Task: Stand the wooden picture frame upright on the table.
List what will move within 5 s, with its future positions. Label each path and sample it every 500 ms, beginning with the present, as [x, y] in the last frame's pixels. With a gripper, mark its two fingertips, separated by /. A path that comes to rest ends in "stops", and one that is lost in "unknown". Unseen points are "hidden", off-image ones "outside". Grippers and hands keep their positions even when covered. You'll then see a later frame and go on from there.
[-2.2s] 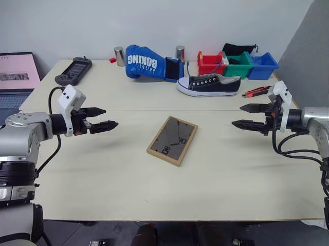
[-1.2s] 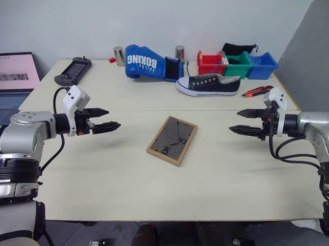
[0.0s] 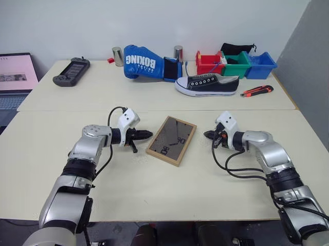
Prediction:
wooden picture frame: [173, 140] [174, 141] [176, 143] [177, 143] [177, 143] [178, 145] [179, 148] [179, 150] stops
left gripper: [153, 134]/[152, 134] [154, 143]/[153, 142] [156, 147]/[155, 147] [156, 140]/[155, 140] [159, 139]/[158, 139] [160, 144]/[159, 144] [160, 149]/[159, 149] [160, 154]/[159, 154] [161, 154]/[160, 154] stops
right gripper: [204, 134]/[205, 133] [195, 131]/[196, 130] [195, 131]/[196, 130] [200, 134]/[201, 134] [196, 140]/[197, 140] [195, 144]/[196, 143] [196, 146]/[197, 146] [197, 149]/[198, 149] [200, 149]/[201, 148] [204, 149]/[205, 148] [208, 148]/[209, 148]

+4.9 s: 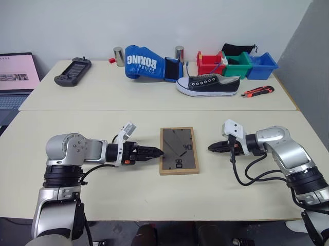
wooden picture frame: [179, 151] [179, 151] [180, 151] [180, 150] [177, 149] [175, 149] [174, 148] [171, 147] [172, 146] [174, 139] [184, 119]
left gripper: [164, 153]/[161, 154] [166, 158]/[162, 159] [168, 162]/[163, 163] [172, 159]/[166, 163] [173, 158]/[166, 164] [170, 159]/[163, 164] [173, 158]/[165, 164] [176, 158]/[168, 163] [174, 160]/[171, 161] [176, 153]/[173, 155] [188, 139]/[185, 141]
right gripper: [208, 149]/[209, 148] [207, 150]/[208, 150] [204, 153]/[205, 152] [199, 154]/[200, 154] [197, 155]/[198, 154] [196, 155]/[197, 154] [192, 154]/[193, 153] [188, 154]/[189, 153] [191, 153]/[192, 152] [200, 141]/[201, 139] [198, 105]/[200, 97]

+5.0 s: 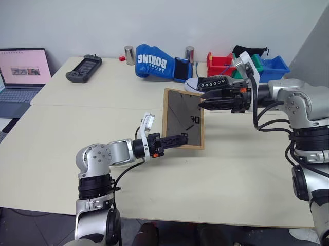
left gripper: [188, 139]/[185, 141] [191, 141]/[188, 143] [191, 142]/[188, 145] [191, 143]/[188, 146] [190, 143]/[187, 146] [187, 142]/[185, 144] [187, 135]/[185, 139] [191, 131]/[189, 135] [192, 132]/[190, 136] [194, 138]/[192, 142] [195, 135]/[192, 141]
right gripper: [198, 105]/[200, 97] [187, 112]/[192, 98] [187, 118]/[191, 104] [190, 125]/[193, 109] [195, 131]/[197, 114] [207, 138]/[206, 122] [223, 141]/[222, 129] [214, 115]/[212, 136] [203, 116]/[202, 134] [195, 120]/[198, 135] [197, 129]/[199, 135]

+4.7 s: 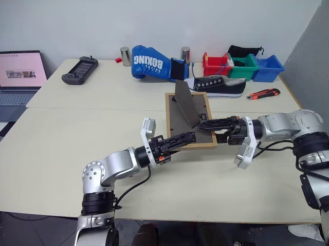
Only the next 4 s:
wooden picture frame: [190, 120] [189, 120] [186, 126] [181, 116] [175, 107] [168, 115] [161, 134] [160, 132] [160, 131]
left gripper: [195, 136]/[193, 141] [194, 135]/[192, 141] [194, 144]/[188, 151] [175, 141]/[168, 141] [157, 139]/[148, 132] [140, 141]/[131, 129] [131, 149]/[123, 135] [131, 151]/[122, 136] [133, 147]/[124, 132]
right gripper: [197, 127]/[199, 137] [197, 130]/[199, 134] [194, 135]/[197, 138] [189, 122]/[192, 123] [184, 110]/[186, 108] [176, 112]/[179, 109] [169, 127]/[171, 123] [173, 129]/[175, 122] [191, 136]/[191, 122]

